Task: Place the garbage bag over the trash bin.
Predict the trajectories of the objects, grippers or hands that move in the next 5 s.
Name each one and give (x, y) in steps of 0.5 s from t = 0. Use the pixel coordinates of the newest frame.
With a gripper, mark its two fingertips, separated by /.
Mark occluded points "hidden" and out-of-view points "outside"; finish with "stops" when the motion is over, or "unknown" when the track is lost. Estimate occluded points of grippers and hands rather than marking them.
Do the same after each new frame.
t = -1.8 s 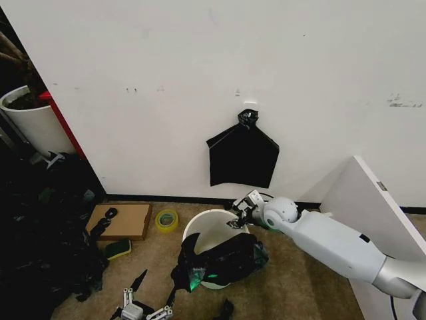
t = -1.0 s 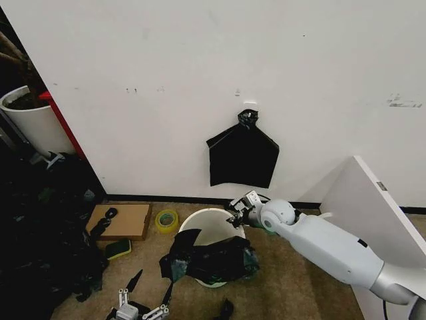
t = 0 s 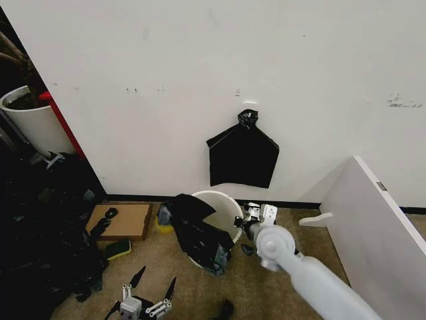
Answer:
white trash bin: (210, 231) (220, 232) (226, 240) stops
black garbage bag: (197, 233) (207, 231) (213, 239) stops
robot's left gripper: (145, 267)/(173, 277) (142, 262)/(170, 270) (143, 256)/(171, 263) (143, 254)/(171, 261) (150, 231)/(177, 236) (157, 234)/(180, 236) (183, 233)/(204, 235) (192, 227)/(210, 226) (193, 235)/(210, 233) (199, 233)/(207, 232) (199, 231)/(200, 231)
robot's right gripper: (238, 216)/(237, 216) (252, 228)/(252, 228) (255, 236)/(254, 236) (256, 242)/(252, 240) (267, 240)/(251, 233) (273, 232)/(249, 224) stops

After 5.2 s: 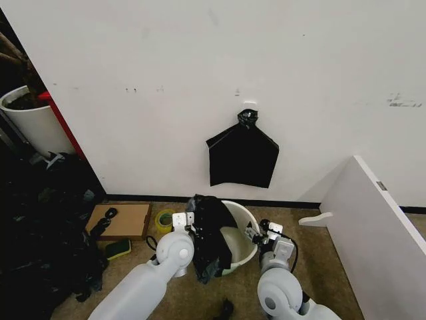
white trash bin: (225, 238) (220, 224) (217, 217) (219, 220) (220, 220) (220, 220) (217, 220) (206, 217) (203, 221) (205, 225) (207, 229)
black garbage bag: (211, 237) (205, 223) (201, 216) (201, 218) (202, 218) (203, 218) (205, 218) (203, 216) (203, 218) (202, 222) (203, 226)
robot's left gripper: (197, 226)/(198, 226) (191, 203)/(191, 203) (189, 201)/(190, 201) (190, 205)/(191, 205) (191, 204)/(191, 204) (191, 204)/(191, 204) (191, 206)/(191, 206) (175, 203)/(176, 203) (172, 206)/(173, 206) (175, 211)/(175, 211) (178, 214)/(178, 214)
robot's right gripper: (275, 229)/(251, 221) (270, 197)/(243, 195) (231, 209)/(206, 220) (225, 216)/(202, 228) (218, 220)/(196, 235) (216, 218)/(206, 225) (218, 213)/(218, 213) (240, 206)/(240, 206) (237, 209)/(231, 212) (230, 207)/(215, 225) (220, 204)/(202, 227)

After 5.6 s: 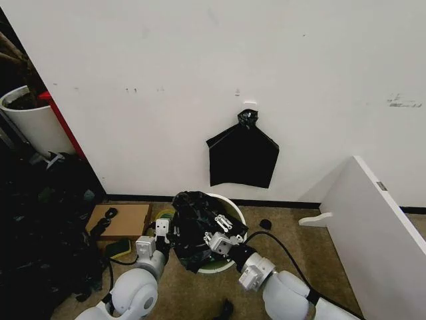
white trash bin: (210, 233) (208, 233) (206, 232) (206, 240) (206, 247) (207, 246) (205, 240) (203, 229) (202, 220) (208, 216) (210, 215)
black garbage bag: (205, 231) (202, 232) (198, 233) (203, 237) (204, 241) (206, 241) (204, 236) (201, 226) (200, 218) (206, 215) (208, 214)
robot's left gripper: (178, 218)/(179, 218) (177, 216)/(177, 216) (174, 214)/(175, 214) (176, 218)/(176, 218) (177, 224)/(177, 224) (178, 222)/(178, 222) (175, 222)/(175, 222) (170, 219)/(170, 219) (170, 204)/(170, 204) (177, 200)/(177, 200) (177, 200)/(178, 200)
robot's right gripper: (204, 211)/(199, 219) (208, 216)/(208, 216) (205, 228)/(205, 228) (219, 206)/(219, 206) (232, 200)/(232, 200) (240, 207)/(240, 207) (239, 198)/(230, 200) (251, 204)/(229, 202) (243, 240)/(217, 240) (230, 246)/(208, 243) (224, 245)/(213, 244)

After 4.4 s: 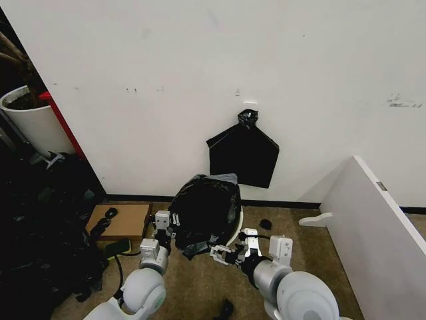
white trash bin: (207, 216) (210, 215) (210, 214) (210, 213) (210, 213) (210, 213) (207, 208) (206, 205) (205, 205) (202, 207) (199, 206)
black garbage bag: (205, 215) (208, 215) (208, 214) (208, 213) (208, 212) (208, 212) (204, 210) (199, 208) (198, 206) (195, 208) (191, 207)
robot's left gripper: (176, 201)/(177, 201) (178, 200)/(178, 200) (177, 201)/(178, 201) (176, 199)/(176, 199) (178, 197)/(179, 197) (179, 197)/(179, 197) (177, 195)/(177, 195) (172, 192)/(172, 192) (171, 199)/(171, 199) (170, 205)/(170, 205) (166, 201)/(167, 201)
robot's right gripper: (233, 245)/(208, 243) (225, 245)/(211, 244) (219, 246)/(219, 246) (221, 244)/(217, 243) (220, 247)/(202, 241) (218, 245)/(210, 242) (217, 249)/(217, 249) (219, 258)/(219, 258) (234, 246)/(234, 246) (241, 236)/(240, 235) (248, 239)/(232, 241)

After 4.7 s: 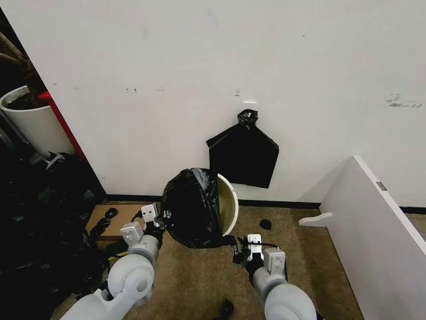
black garbage bag: (193, 209) (190, 206) (189, 205) (193, 211) (196, 214) (198, 213) (200, 213) (202, 215) (205, 216) (206, 216) (204, 212)
robot's right gripper: (238, 239)/(231, 239) (254, 238)/(233, 242) (246, 240)/(221, 251) (246, 223)/(219, 235) (233, 210)/(208, 226) (233, 211)/(215, 223) (227, 212)/(222, 215) (233, 207)/(233, 207) (250, 205)/(250, 205) (252, 207)/(252, 207) (259, 206)/(248, 209)

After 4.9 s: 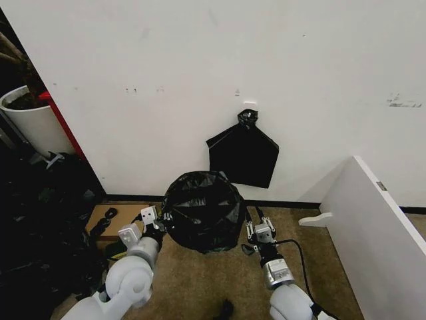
white trash bin: (203, 212) (203, 213) (203, 213) (203, 214) (205, 215) (206, 216) (205, 217) (201, 219) (209, 218) (223, 219) (234, 223)
black garbage bag: (204, 212) (203, 213) (203, 213) (203, 214) (205, 215) (207, 217) (206, 218) (201, 219) (209, 218) (223, 219) (234, 223)
robot's left gripper: (170, 206)/(171, 206) (168, 210)/(168, 210) (170, 213)/(170, 213) (172, 215)/(172, 215) (172, 216)/(172, 216) (173, 216)/(173, 216) (175, 223)/(175, 223) (171, 217)/(171, 217) (177, 212)/(177, 212) (195, 205)/(195, 205) (203, 211)/(203, 211)
robot's right gripper: (254, 207)/(248, 209) (264, 224)/(245, 221) (246, 251)/(226, 245) (239, 248)/(226, 242) (234, 246)/(230, 244) (233, 249)/(233, 249) (239, 251)/(236, 250) (256, 262)/(242, 258) (253, 242)/(233, 244) (240, 237)/(235, 238) (240, 232)/(240, 232)

